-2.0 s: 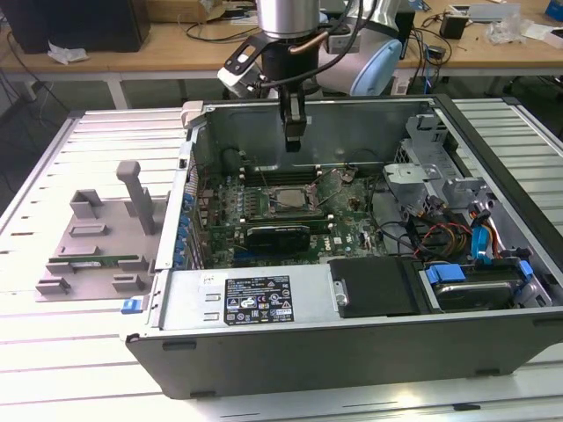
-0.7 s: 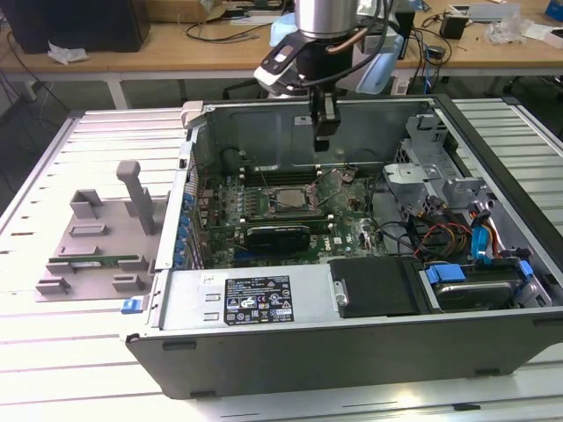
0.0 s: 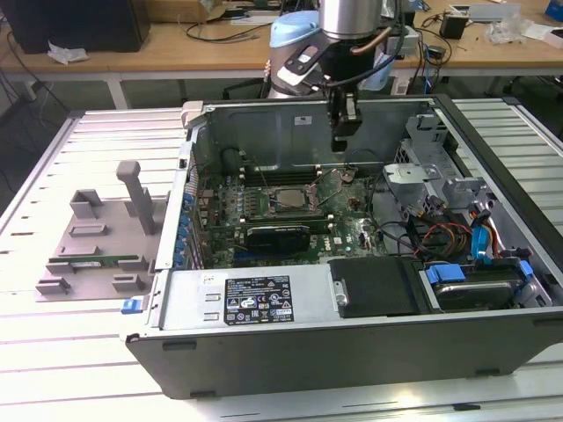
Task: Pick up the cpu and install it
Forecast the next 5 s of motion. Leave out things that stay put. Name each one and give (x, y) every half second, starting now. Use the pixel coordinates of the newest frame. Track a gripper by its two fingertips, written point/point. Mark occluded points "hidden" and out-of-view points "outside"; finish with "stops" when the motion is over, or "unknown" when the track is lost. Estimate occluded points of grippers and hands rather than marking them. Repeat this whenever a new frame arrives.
gripper: (340, 152)/(340, 151) (346, 156)/(345, 156) (346, 162)/(346, 162) (346, 165)/(346, 165) (351, 173)/(350, 173) (351, 180)/(351, 179) (350, 181)/(349, 181) (349, 181)/(349, 181) (348, 182)/(348, 181) (345, 182)/(345, 181) (341, 182)/(341, 181)

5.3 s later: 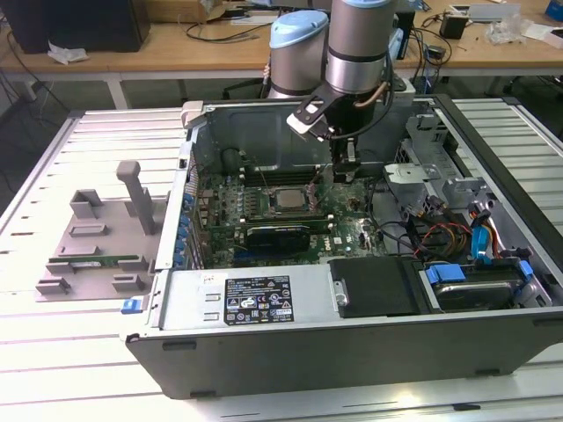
metal CPU socket load plate: (322, 185) (319, 184) (317, 183) (314, 182) (311, 182) (299, 191) (292, 197) stops
gripper: (337, 182)/(337, 181) (332, 181)/(332, 181) (329, 181)/(329, 181) (324, 180)/(324, 180) (320, 179)/(320, 179) (318, 178)/(318, 178) (316, 178)/(316, 178) (315, 179)/(314, 179) (310, 182)/(310, 182) (305, 185)/(305, 185) (298, 187)/(297, 186)

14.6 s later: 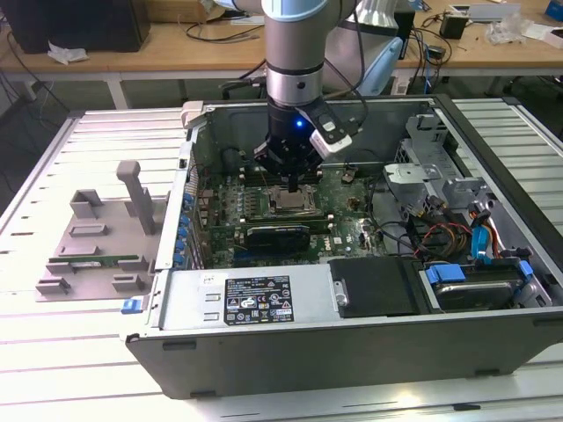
gripper: (292, 189)/(292, 189) (290, 192)/(290, 192) (283, 194)/(283, 194) (279, 195)/(279, 195) (276, 197)/(276, 197) stops

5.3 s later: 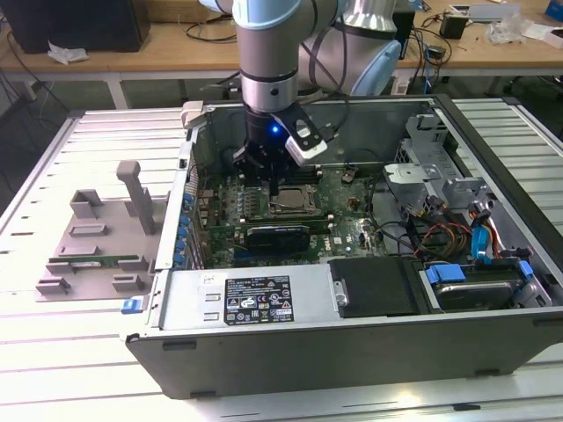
gripper: (274, 193)/(273, 193) (274, 187)/(273, 187) (283, 187)/(282, 187) (294, 187)/(294, 187) (294, 189)/(294, 189) (293, 189)/(293, 189) (293, 189)/(292, 189) (293, 189)/(292, 189) (290, 189)/(289, 189) (282, 189)/(282, 189) (281, 188)/(280, 188)

